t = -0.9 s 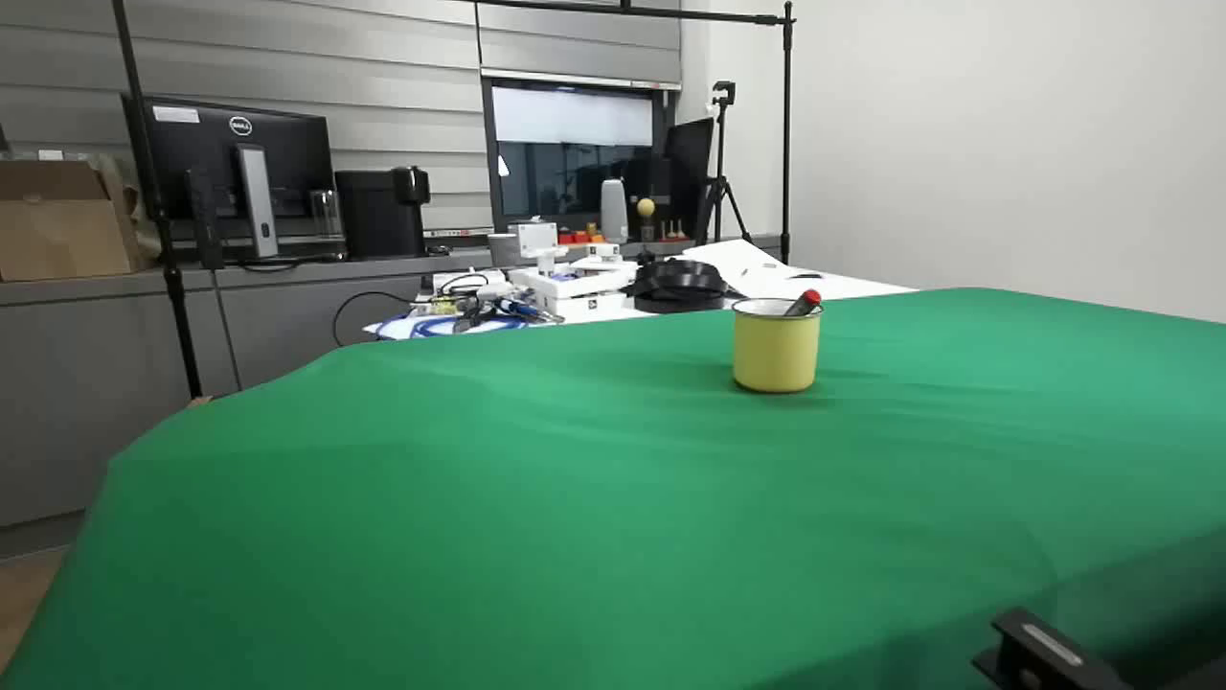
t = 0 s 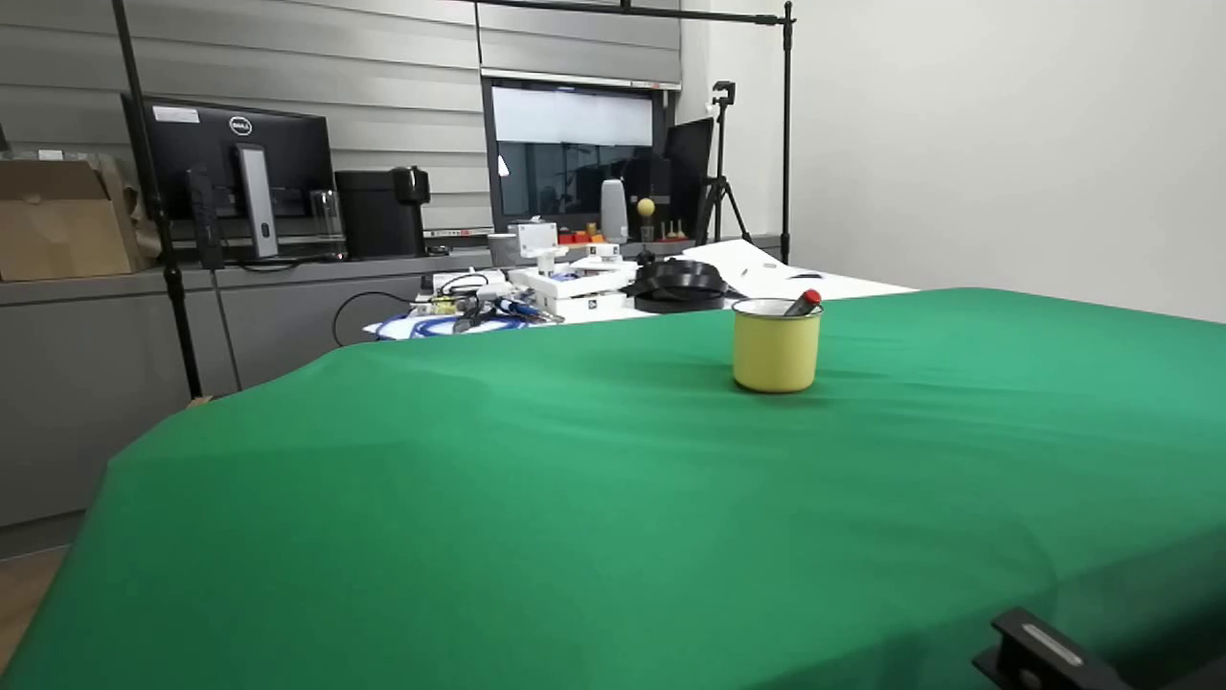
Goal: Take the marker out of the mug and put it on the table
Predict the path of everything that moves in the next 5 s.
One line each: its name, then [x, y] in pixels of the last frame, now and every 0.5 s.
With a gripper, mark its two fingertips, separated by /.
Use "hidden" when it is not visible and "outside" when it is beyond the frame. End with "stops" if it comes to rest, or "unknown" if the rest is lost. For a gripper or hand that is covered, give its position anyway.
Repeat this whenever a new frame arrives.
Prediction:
grey marker with red cap: [780, 335] [780, 335] [780, 335] [780, 335] [780, 335] [780, 335] [780, 335] [778, 335] [774, 334] [769, 328] [764, 280]
gripper: outside outside [979, 71]/[922, 49] [902, 151]/[839, 130] [882, 171]/[819, 150] [865, 191]/[800, 167] [844, 256]/[775, 229] [834, 302]/[764, 275] [814, 308]/[777, 293] [805, 305]/[788, 299] [800, 254]/[783, 246]

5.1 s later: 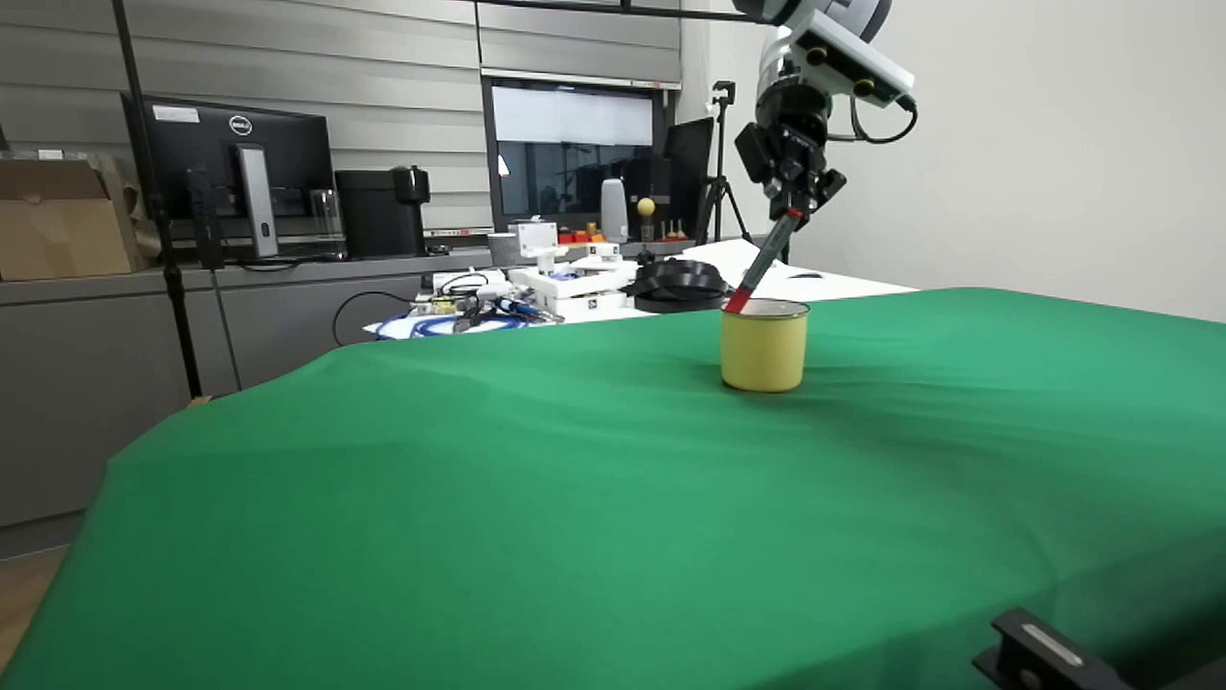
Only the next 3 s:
grey marker with red cap: [762, 263] [762, 207] [775, 270] [788, 325] [799, 340] stops
gripper: [798, 229]/[781, 220] [793, 170]/[777, 161] [815, 237]/[801, 235] [830, 301]/[817, 303] [841, 345]/[826, 347] [858, 272]/[812, 276] [874, 223]/[814, 223]

